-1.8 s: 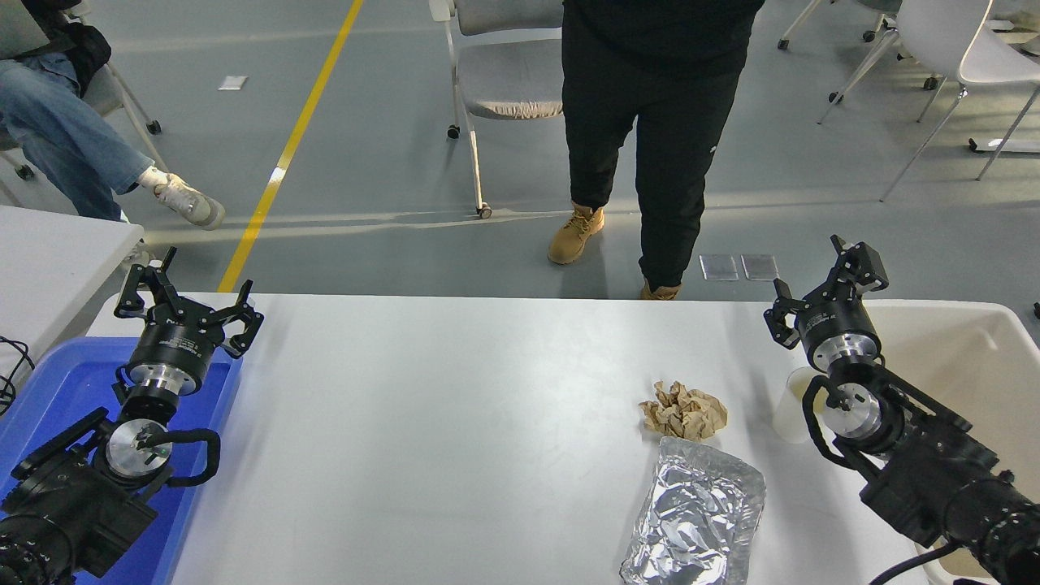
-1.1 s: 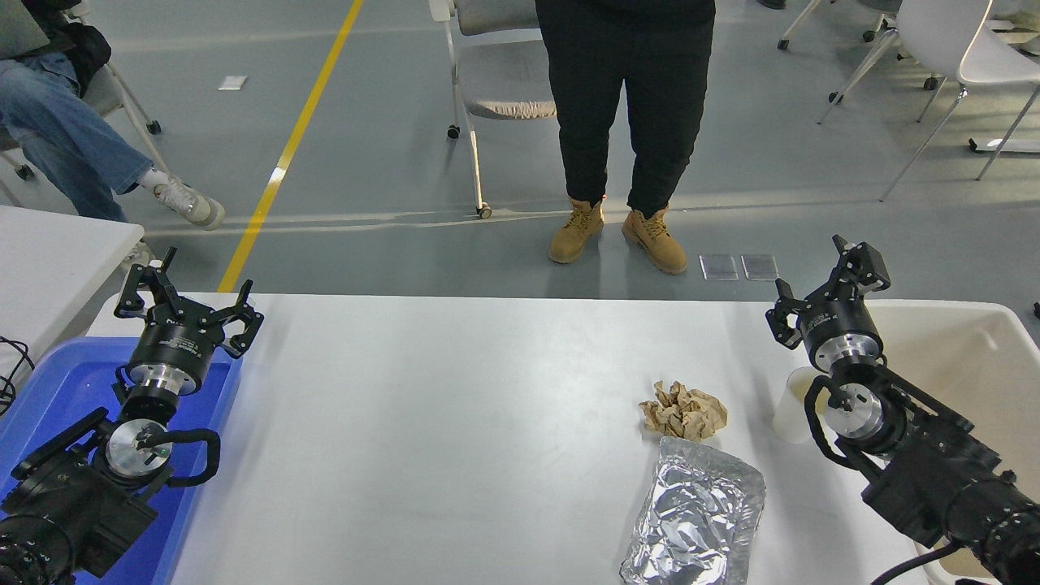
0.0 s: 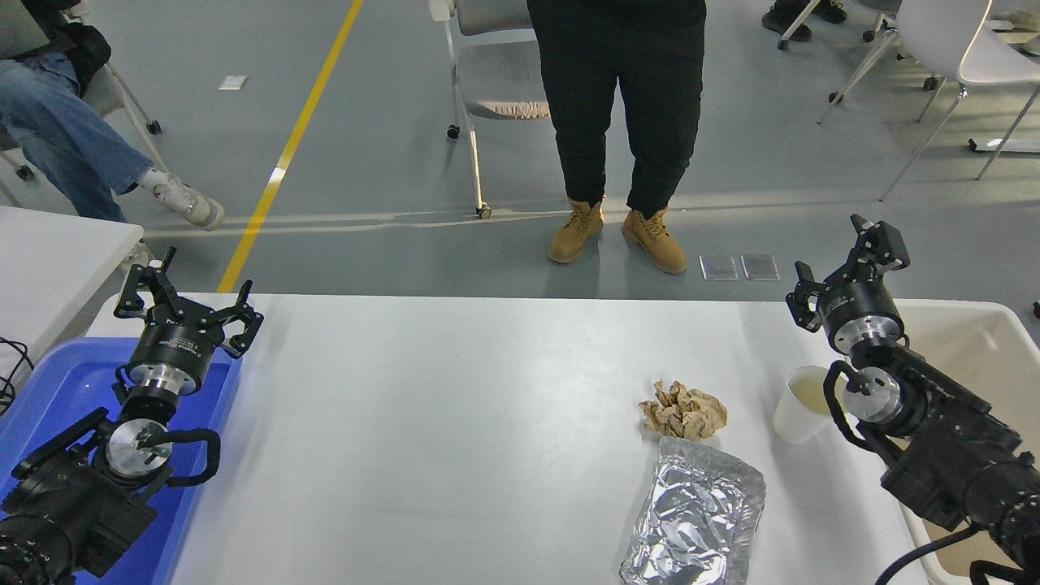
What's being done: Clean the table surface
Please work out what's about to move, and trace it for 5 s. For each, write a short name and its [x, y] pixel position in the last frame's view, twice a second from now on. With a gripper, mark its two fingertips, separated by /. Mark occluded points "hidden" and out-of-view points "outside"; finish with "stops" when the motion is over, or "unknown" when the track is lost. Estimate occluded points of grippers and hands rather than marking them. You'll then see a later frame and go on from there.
white paper cup: [811, 403] [811, 403] [811, 403] [811, 403] [811, 403] [811, 403] [811, 403] [810, 403] [809, 401] [807, 394] [793, 348]
right gripper: [798, 263]/[853, 216] [846, 233]/[879, 177] [874, 223]/[872, 168] [862, 255]/[842, 225] [835, 309]/[834, 301] [818, 367]/[813, 355] [817, 391]/[808, 376] [818, 406]/[806, 391] [825, 409]/[813, 392] [830, 403]/[818, 386] [818, 358]/[805, 344]

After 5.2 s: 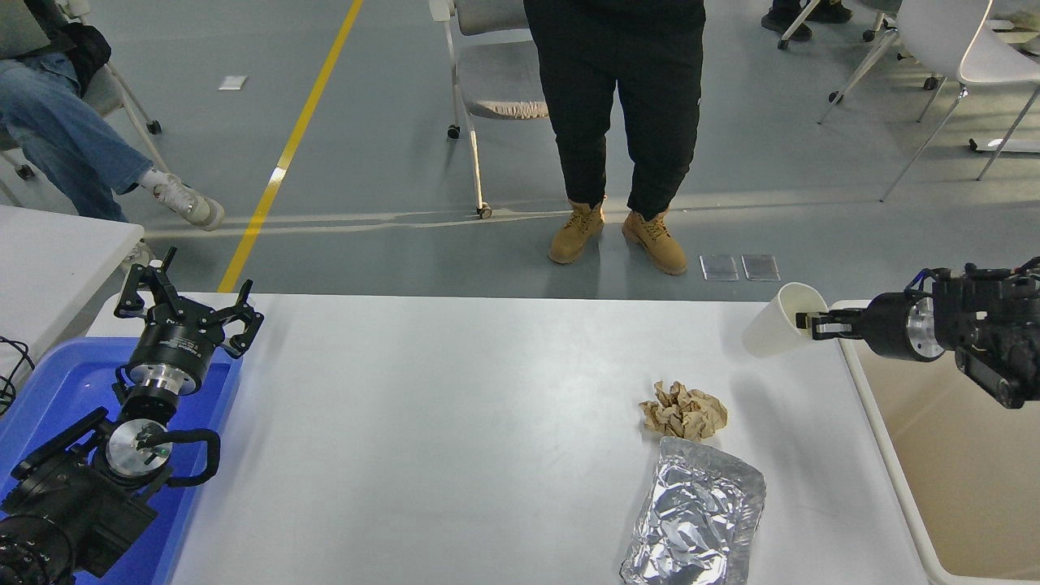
white paper cup: [785, 320] [806, 233] [918, 217] [978, 237] hidden [1022, 402] [984, 429] [963, 429] [921, 479] [910, 492] [910, 492]
right gripper: [811, 332]/[798, 318] [832, 249]/[824, 236] [939, 239]/[933, 224] [993, 258]/[990, 245] outside [1013, 404]/[1017, 394] [962, 427]/[969, 416] [944, 426]/[952, 415] [949, 405]/[958, 391] [1002, 392]/[992, 309] outside

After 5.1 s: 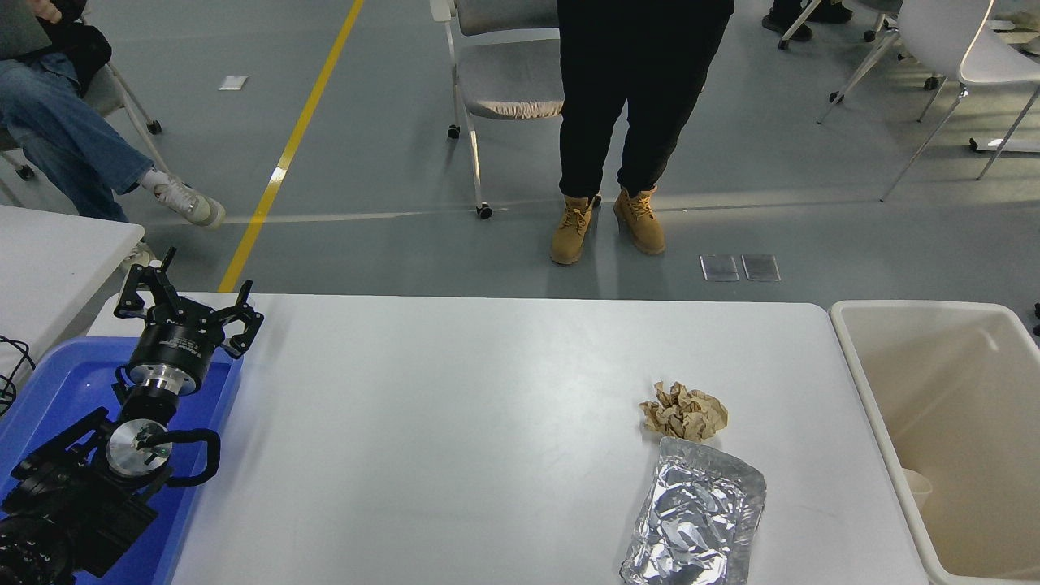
right gripper: outside [1001, 234]/[1038, 182] [924, 165]/[999, 102] [898, 201]/[973, 144] [865, 257]/[941, 216] [858, 270]/[933, 233] [859, 272]/[905, 217] [914, 321]/[911, 264] [998, 400]/[946, 354] [961, 505]/[909, 460] [844, 535]/[798, 501]

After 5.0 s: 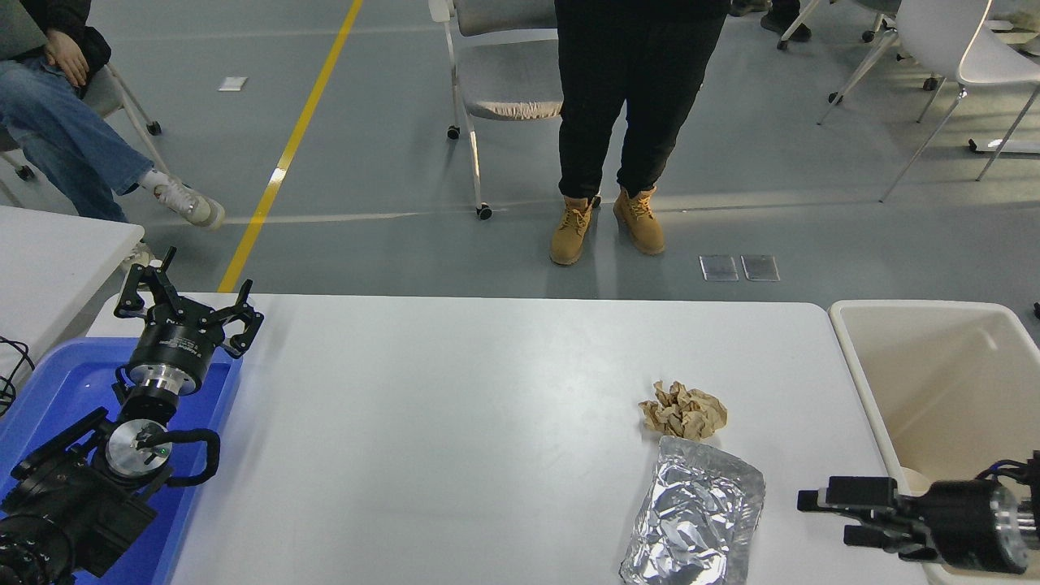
aluminum foil tray: [694, 518] [694, 518] [694, 518] [694, 518] [694, 518] [706, 521] [720, 507] [751, 427] [784, 317] [853, 198] [958, 204]
right gripper: [845, 535]/[800, 501] [790, 555]/[745, 527] [768, 562]/[726, 536] [757, 567]/[718, 546] [739, 559]/[721, 548] [741, 563]/[730, 554] [750, 546]/[739, 537] [777, 461]/[767, 454] [806, 352]/[796, 344] [869, 243]/[859, 234] [984, 250]/[976, 242]

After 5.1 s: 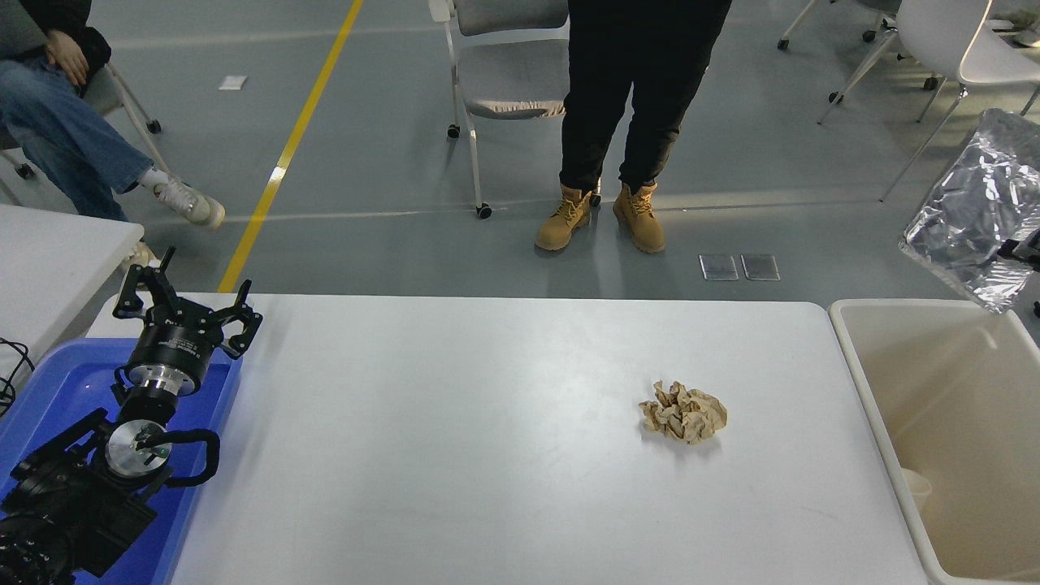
aluminum foil tray: [980, 211] [1032, 278] [1038, 357] [1006, 404] [978, 425] [966, 434] hidden hidden hidden hidden hidden
right gripper: [1009, 257]/[1001, 249] outside outside [1001, 439]/[1006, 427] [994, 443]/[999, 432] [986, 446]/[993, 435] [989, 423]/[999, 409] [990, 403]/[1001, 390] outside outside [992, 156]/[1034, 111]

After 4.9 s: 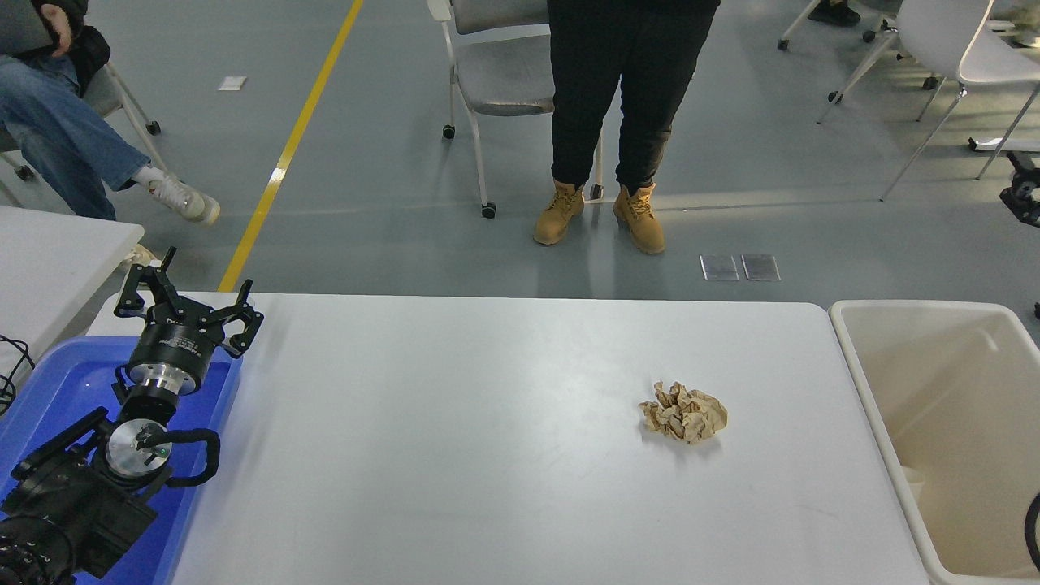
right gripper: [1009, 154]/[1038, 114] [924, 163]/[1009, 102] [869, 240]/[943, 191] [839, 274]/[910, 230] [854, 264]/[911, 209] [849, 269]/[867, 208] [818, 288]/[788, 244] [748, 312]/[710, 298] [659, 377]/[652, 359] [642, 414]/[630, 399] [656, 419]/[644, 405]

